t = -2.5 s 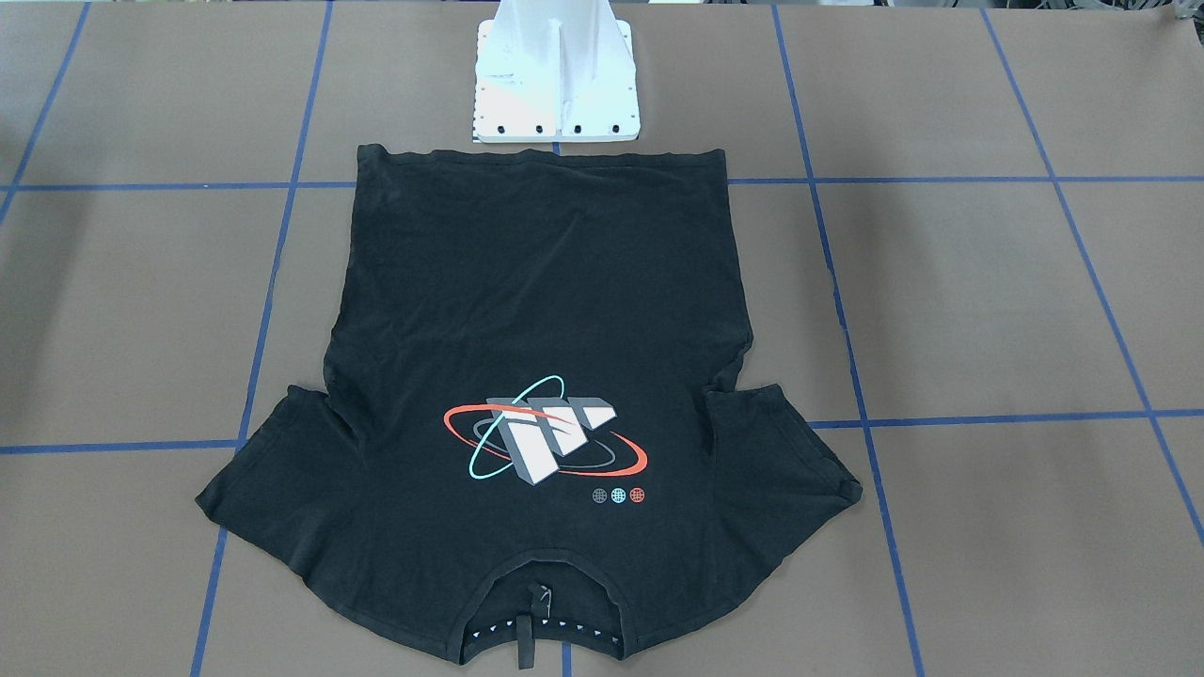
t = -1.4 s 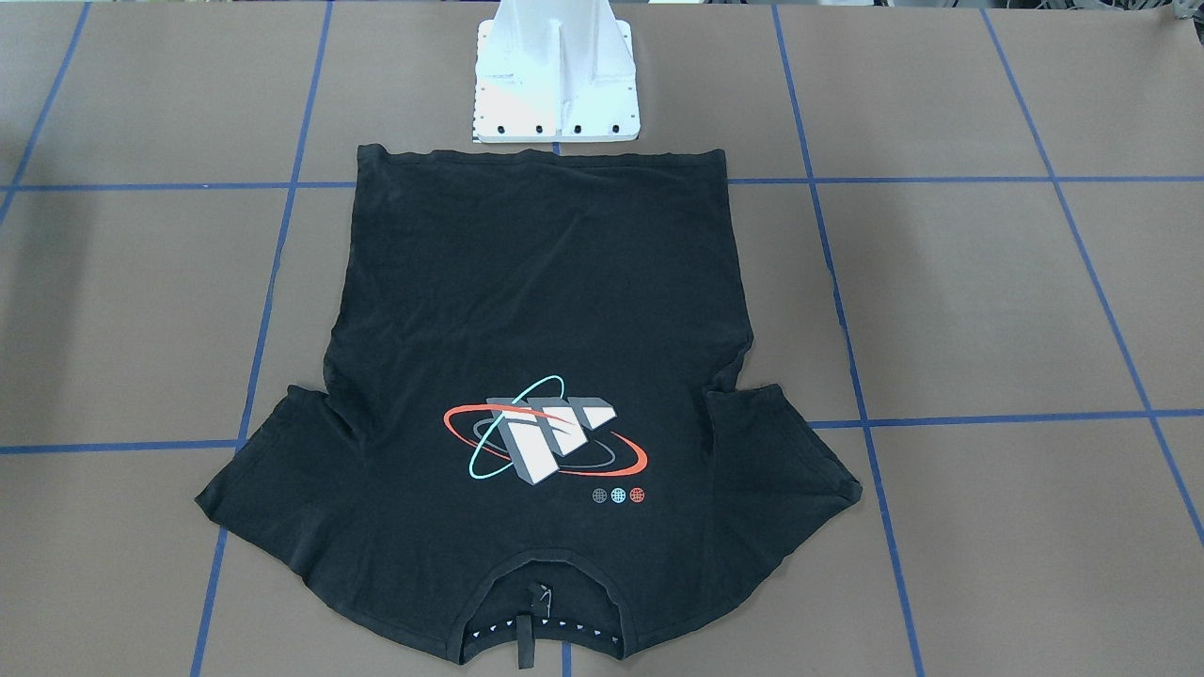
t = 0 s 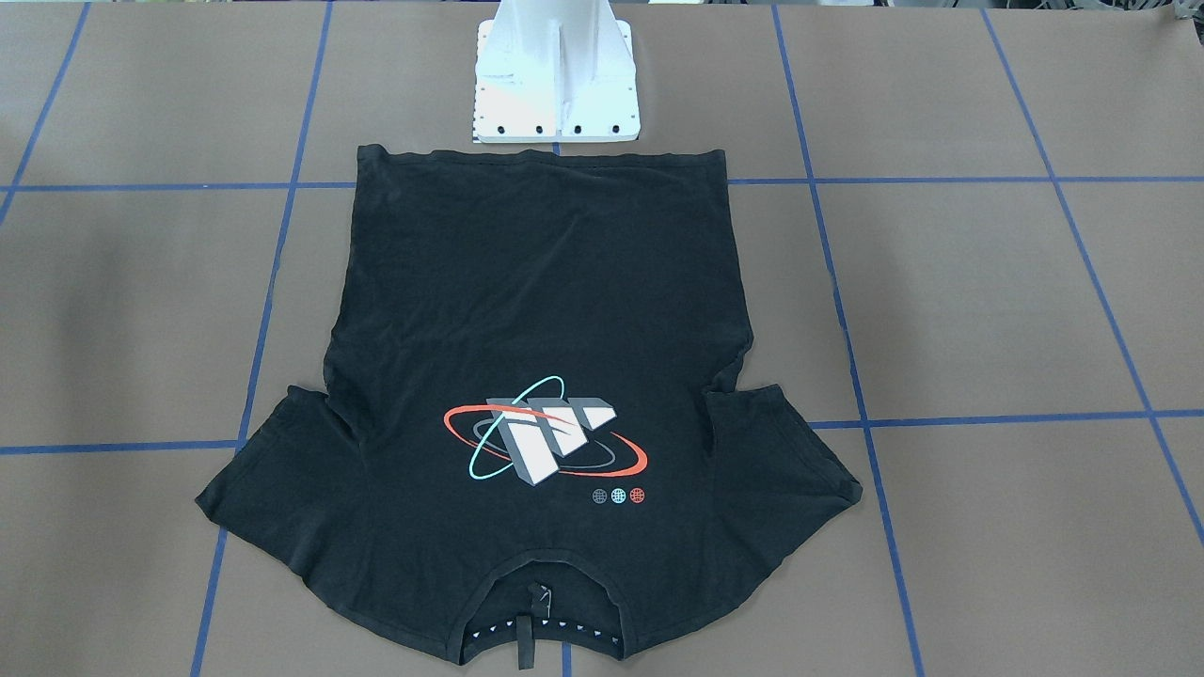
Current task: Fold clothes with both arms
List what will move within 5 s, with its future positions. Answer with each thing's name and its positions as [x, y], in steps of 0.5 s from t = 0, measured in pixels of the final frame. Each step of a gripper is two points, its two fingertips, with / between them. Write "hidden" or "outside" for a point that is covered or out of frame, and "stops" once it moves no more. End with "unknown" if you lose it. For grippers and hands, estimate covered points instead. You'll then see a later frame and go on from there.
robot's left gripper: outside/[1202, 173] [1114, 322]/[1013, 279] [999, 424]/[916, 375] [923, 457]/[851, 423] [852, 467]/[784, 444] [860, 483]/[793, 462] [861, 485]/[794, 464] [861, 485]/[794, 464] [864, 487]/[797, 465] [873, 490]/[805, 469] [876, 491]/[808, 470]
robot's right gripper: outside outside outside [70, 468]/outside [165, 477]/[93, 500] [228, 485]/[159, 505] [232, 491]/[172, 506] [235, 490]/[185, 502] [222, 497]/[216, 498] [263, 493]/[262, 493] [368, 493]/[367, 494]

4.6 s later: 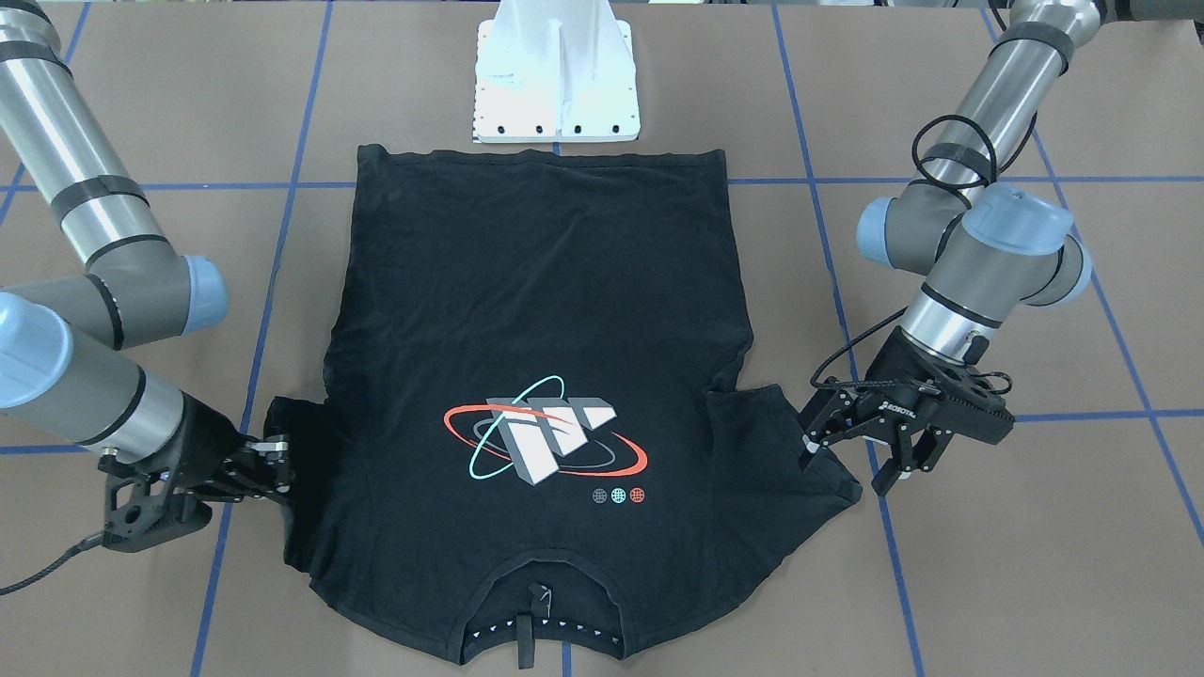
robot's left gripper: [874, 490]/[806, 469] [876, 491]/[808, 470] [876, 491]/[808, 470] [883, 495]/[816, 479] [894, 502]/[832, 493] [880, 502]/[835, 496] [864, 501]/[841, 498] [855, 499]/[848, 498] [832, 487]/[832, 487] [767, 466]/[766, 465] [666, 490]/[666, 490]
robot's right gripper: [285, 494]/[285, 494] [399, 495]/[398, 495] [460, 517]/[459, 518] [481, 515]/[452, 520] [509, 503]/[436, 510] [490, 503]/[416, 510] [465, 496]/[391, 503] [454, 500]/[380, 507] [450, 501]/[376, 508] [440, 497]/[367, 503] [421, 491]/[350, 497]

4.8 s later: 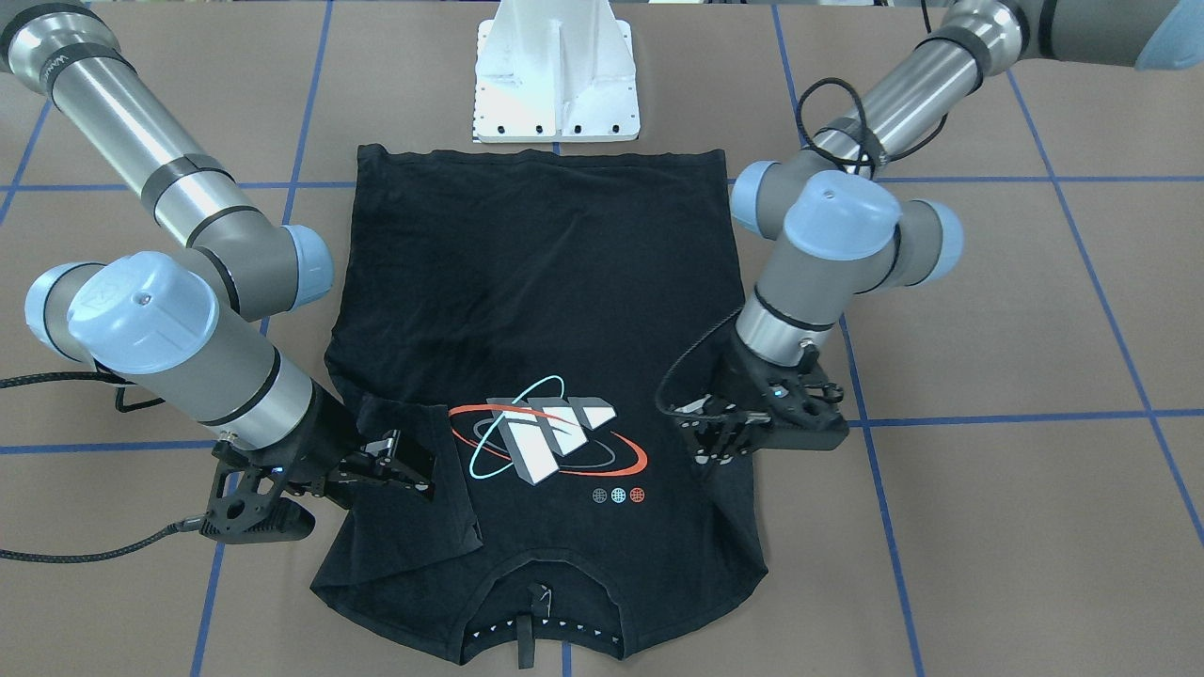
robot's left gripper: [707, 474]/[707, 474] [640, 497]/[640, 497] [615, 501]/[614, 501] [603, 507]/[602, 507] [608, 526]/[608, 526] [618, 529]/[589, 527] [653, 468]/[588, 453] [736, 363]/[678, 345] [796, 273]/[742, 252] [801, 256]/[747, 232] [797, 248]/[743, 221]
robot's right gripper: [433, 494]/[360, 500] [408, 491]/[337, 497] [396, 493]/[325, 498] [393, 494]/[323, 498] [392, 494]/[321, 498] [391, 493]/[320, 497] [373, 449]/[307, 453] [351, 339]/[289, 339] [381, 224]/[325, 227] [408, 166]/[353, 171] [390, 152]/[336, 154]

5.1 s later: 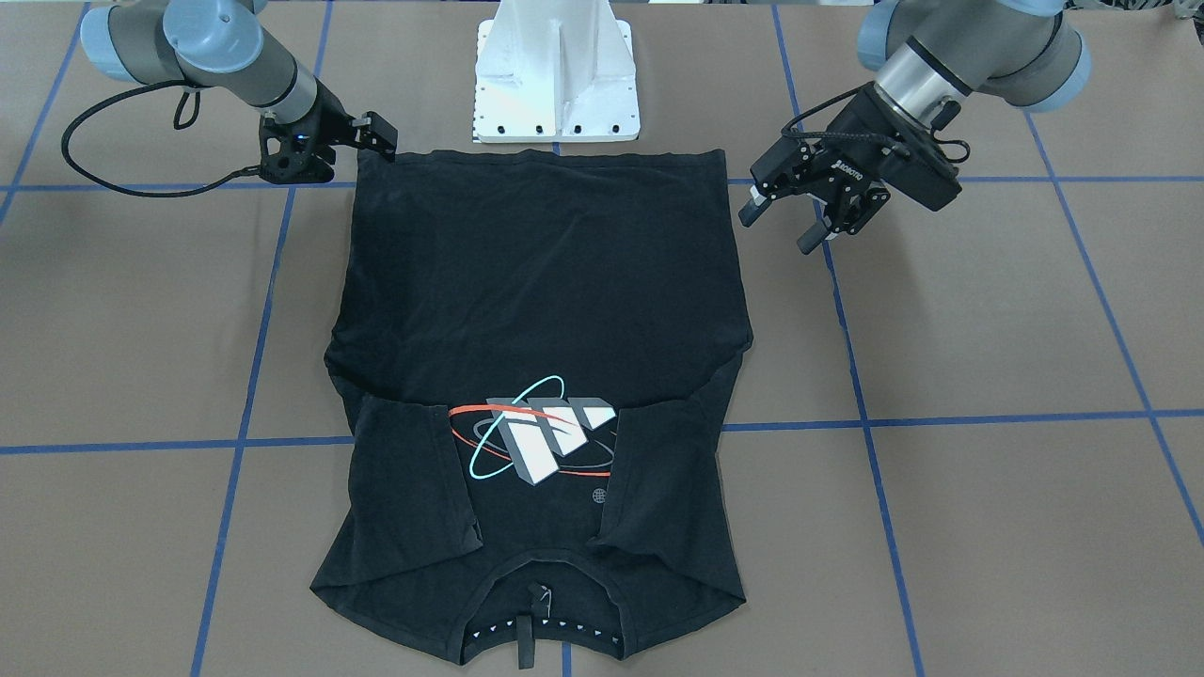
robot's left gripper: [796, 248]/[743, 221] [795, 247]/[741, 219] [796, 248]/[742, 220] [796, 249]/[743, 221] [796, 249]/[743, 221] [796, 248]/[743, 221] [796, 248]/[742, 221] [797, 249]/[743, 221] [815, 243]/[763, 220] [795, 201]/[748, 188] [737, 165]/[695, 161]
robot's right gripper: [390, 151]/[336, 153] [396, 145]/[342, 148] [396, 148]/[351, 150] [391, 151]/[359, 152] [387, 152]/[355, 152] [385, 154]/[357, 155] [383, 153]/[364, 154] [376, 151]/[374, 151] [380, 150]/[377, 150] [383, 148]/[381, 148] [394, 145]/[392, 145]

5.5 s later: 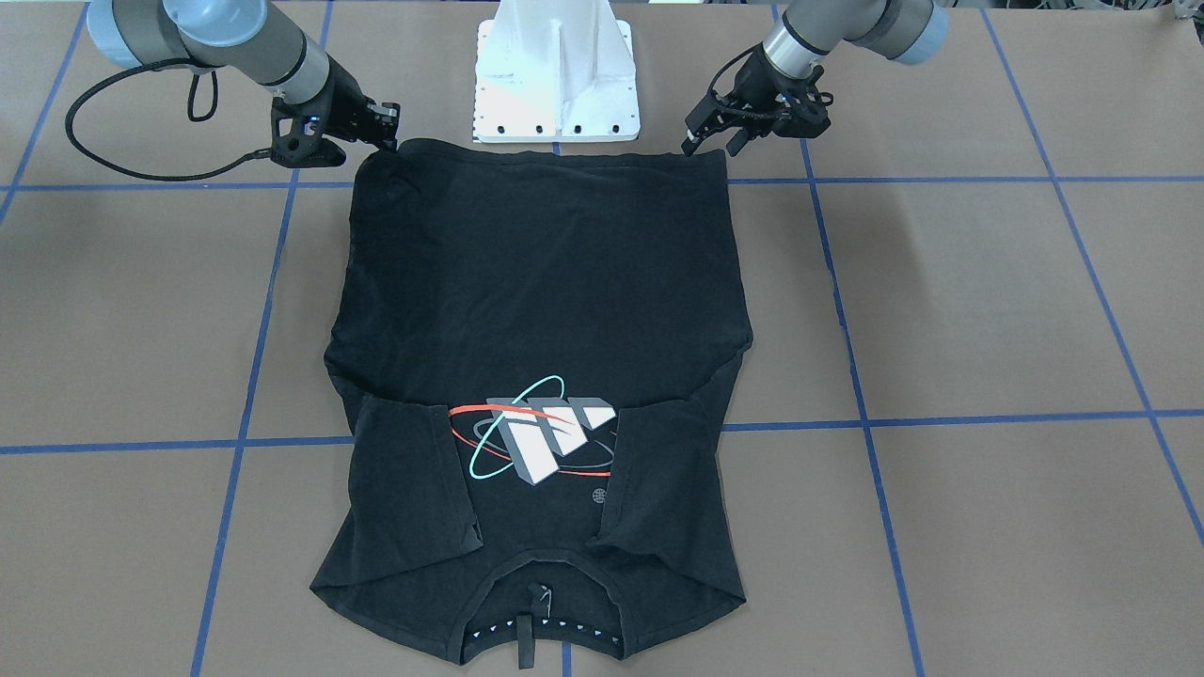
robot's left gripper: [725, 156]/[684, 154] [728, 161]/[687, 161] [730, 161]/[689, 163] [728, 162]/[687, 164] [727, 160]/[685, 161] [721, 160]/[685, 161] [715, 161]/[688, 162] [716, 161]/[690, 162] [717, 162]/[691, 163] [712, 160]/[688, 161] [694, 149]/[692, 149]

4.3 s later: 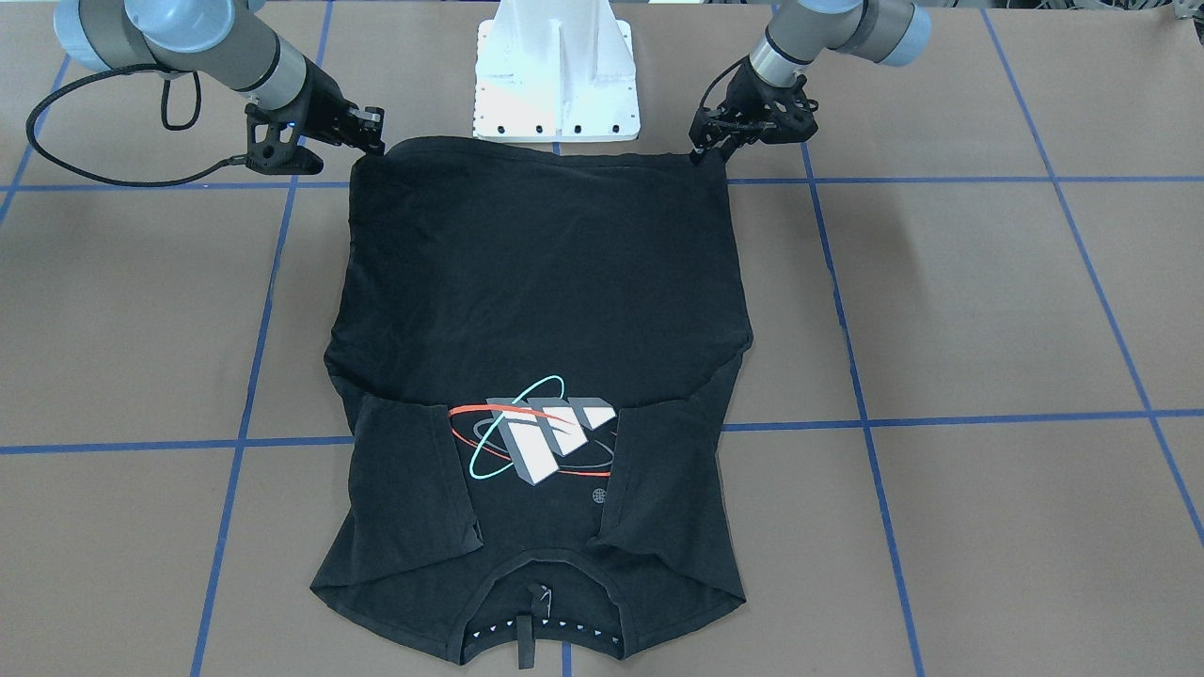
black printed T-shirt: [536, 393] [536, 392] [536, 391] [536, 337] [536, 258] [539, 202] [545, 205] [551, 232] [557, 268] [558, 286] [556, 291]
robot's left gripper: [714, 161]/[689, 163] [697, 153]/[694, 154] [688, 140]/[687, 140] [687, 92]/[686, 92] outside outside outside [728, 33]/[727, 33] [742, 143]/[740, 143] [757, 232]/[755, 232] [774, 298]/[772, 298]
robot's right gripper: [381, 150]/[379, 150] [380, 150]/[377, 150] [379, 150]/[377, 150] [364, 118]/[362, 118] [310, 28]/[308, 29] outside [324, 14]/[322, 14] [318, 83]/[316, 84] [317, 187]/[316, 187] [350, 274]/[348, 274] [346, 326]/[345, 326]

